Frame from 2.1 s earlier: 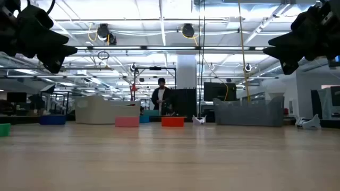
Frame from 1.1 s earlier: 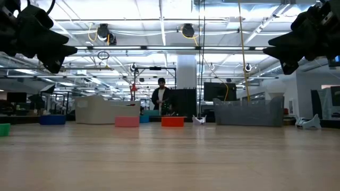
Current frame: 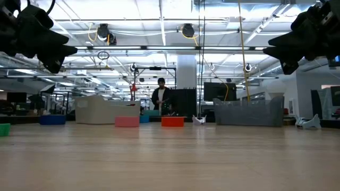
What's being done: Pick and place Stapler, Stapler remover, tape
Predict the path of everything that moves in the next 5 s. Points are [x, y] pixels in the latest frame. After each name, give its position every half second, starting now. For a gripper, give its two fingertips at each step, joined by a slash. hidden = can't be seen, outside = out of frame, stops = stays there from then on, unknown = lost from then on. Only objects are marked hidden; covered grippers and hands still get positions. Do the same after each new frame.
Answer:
robot's left gripper: [77, 49]/[70, 40] [79, 49]/[72, 43] [81, 51]/[76, 46] [82, 51]/[76, 46] [82, 52]/[77, 47] [83, 53]/[79, 48] [83, 53]/[79, 48] [83, 53]/[79, 48] [87, 52]/[86, 48] [88, 59]/[88, 57] [88, 59]/[88, 56]
robot's right gripper: [269, 43]/[265, 51] [269, 42]/[264, 50] [269, 42]/[265, 50] [269, 42]/[265, 50] [268, 23]/[263, 31] [236, 16]/[235, 22] [189, 15]/[192, 17] [172, 57]/[175, 58] [171, 58]/[173, 60] [167, 70]/[167, 70] [175, 107]/[174, 105]

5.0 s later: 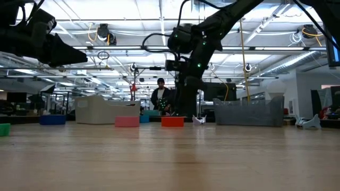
red-orange tape roll: [173, 121] [173, 121] [174, 121] [175, 121] [162, 92] [139, 43] [128, 22] [127, 26] [125, 30] [122, 39] [119, 49]
robot's left gripper: [88, 59]/[88, 56] [88, 59]/[88, 56] [89, 59]/[88, 55] [88, 59]/[88, 56] [89, 54]/[89, 50] [93, 47]/[92, 44] [105, 38]/[103, 35] [124, 30]/[123, 28] [127, 30]/[126, 29] [124, 43]/[124, 43] [120, 48]/[121, 49]
robot's right gripper: [177, 108]/[175, 106] [176, 117]/[172, 113] [176, 122]/[173, 119] [176, 130]/[174, 128] [162, 102]/[161, 102] [134, 31]/[133, 32] [126, 12]/[125, 13] [125, 18]/[124, 19] [124, 20]/[122, 21] [124, 38]/[122, 43] [163, 97]/[162, 98]

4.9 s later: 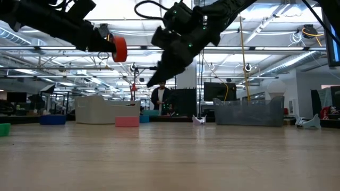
red-orange tape roll: [119, 49] [119, 49] [107, 46] [79, 38] [6, 57] hidden hidden hidden hidden hidden hidden
robot's left gripper: [120, 48]/[121, 49] [120, 48]/[121, 49] [110, 48]/[110, 48] [83, 47]/[83, 45] outside outside outside outside outside outside [32, 49]/[31, 43]
robot's right gripper: [150, 85]/[149, 87] [214, 116]/[213, 116] [232, 131]/[228, 129] [219, 106]/[218, 106] [215, 81]/[214, 84] [214, 79]/[212, 81] [210, 71]/[208, 74] [210, 71]/[208, 74] [210, 71]/[208, 74] [207, 65]/[206, 69] [197, 40]/[197, 42]

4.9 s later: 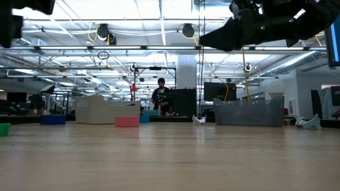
robot's left gripper: [10, 46]/[9, 39] [73, 50]/[73, 48] [104, 49]/[105, 49] [140, 59]/[142, 59] [157, 77]/[160, 77] [156, 94]/[159, 94] [156, 104]/[159, 104] [156, 108]/[160, 109] [154, 110]/[157, 111] stops
robot's right gripper: [199, 39]/[198, 42] [185, 38]/[187, 39] [185, 40]/[186, 40] [186, 47]/[188, 47] [188, 53]/[189, 53] [189, 58]/[190, 57] stops

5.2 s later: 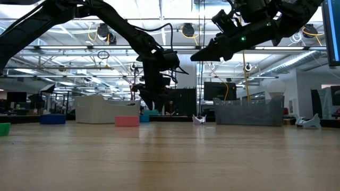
light blue tape roll: [141, 119] [141, 119] [141, 119] [141, 119] [141, 119] [141, 119] [141, 119] [147, 117] [153, 116] stops
robot's left gripper: [153, 110]/[161, 112] [151, 111]/[159, 113] [151, 110]/[159, 113] [151, 111]/[159, 113] [148, 112]/[157, 114] [146, 115]/[156, 115] [145, 116]/[155, 117] [156, 116]/[158, 116] [159, 116]/[159, 116] [155, 115]/[161, 116] [157, 115]/[162, 116]

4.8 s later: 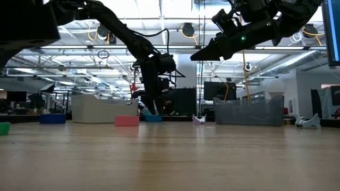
light blue tape roll: [154, 118] [154, 118] [155, 118] [157, 118] [157, 119] [157, 119] [158, 115] [159, 98] [163, 66] [169, 24] [173, 20]
robot's left gripper: [155, 115]/[162, 116] [159, 115]/[163, 116] [159, 115]/[164, 116] [157, 116]/[161, 117] [159, 118]/[163, 118] [163, 117]/[164, 117] [163, 117]/[163, 117] [162, 110]/[162, 110] [164, 60]/[164, 59] [168, 14]/[168, 13] [172, 11]/[171, 10]
robot's right gripper: [190, 59]/[191, 58] [189, 59]/[191, 58] [189, 57]/[190, 57] [189, 56]/[190, 55] [188, 54]/[190, 54] [188, 53]/[189, 52] [188, 53]/[189, 52] [192, 60]/[195, 57] [195, 64]/[197, 61] [186, 39]/[187, 37] [185, 18]/[187, 16]

